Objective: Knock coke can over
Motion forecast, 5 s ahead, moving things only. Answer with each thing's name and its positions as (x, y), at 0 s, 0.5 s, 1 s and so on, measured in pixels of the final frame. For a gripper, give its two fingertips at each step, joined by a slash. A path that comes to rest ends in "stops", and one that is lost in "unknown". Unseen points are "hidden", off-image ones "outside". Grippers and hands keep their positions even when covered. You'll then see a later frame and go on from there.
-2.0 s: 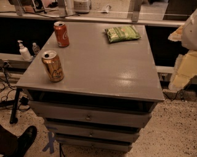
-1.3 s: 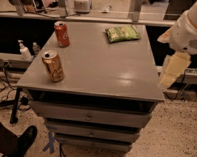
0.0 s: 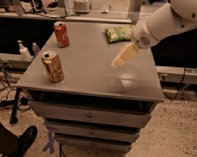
robot gripper: (114, 66)/(127, 34) (110, 64)/(123, 33) (96, 58)/(110, 30) (83, 54)/(99, 29) (75, 53)/(93, 31) (73, 52)/(91, 30) (69, 50)/(87, 29) (63, 47)/(81, 30) (57, 45)/(75, 30) (53, 43)/(70, 30) (55, 40)/(67, 31)

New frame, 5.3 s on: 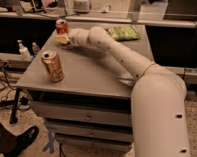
red coke can: (63, 32) (65, 33) (68, 30) (74, 24) (81, 22) (89, 28) (93, 35) (95, 45) (98, 52) (99, 54) (99, 55)
robot gripper: (56, 38)/(65, 32) (58, 39)/(67, 32) (61, 36)/(70, 30) (68, 31)/(75, 25) (75, 31)/(81, 24) (85, 38)/(88, 30) (92, 46)/(94, 36) (95, 55)/(97, 45) (100, 61)/(101, 51) (101, 64)/(102, 53) (101, 65)/(102, 54)

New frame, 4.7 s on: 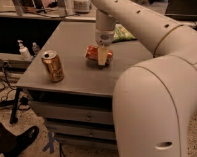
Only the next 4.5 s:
robot gripper: (102, 64)/(102, 54) (101, 66)/(102, 54) (101, 68)/(102, 54) (101, 71)/(103, 49) (101, 71)/(103, 47) (102, 70)/(104, 45) (103, 69)/(104, 44) (109, 66)/(110, 40) (119, 63)/(121, 37) (134, 66)/(144, 45)

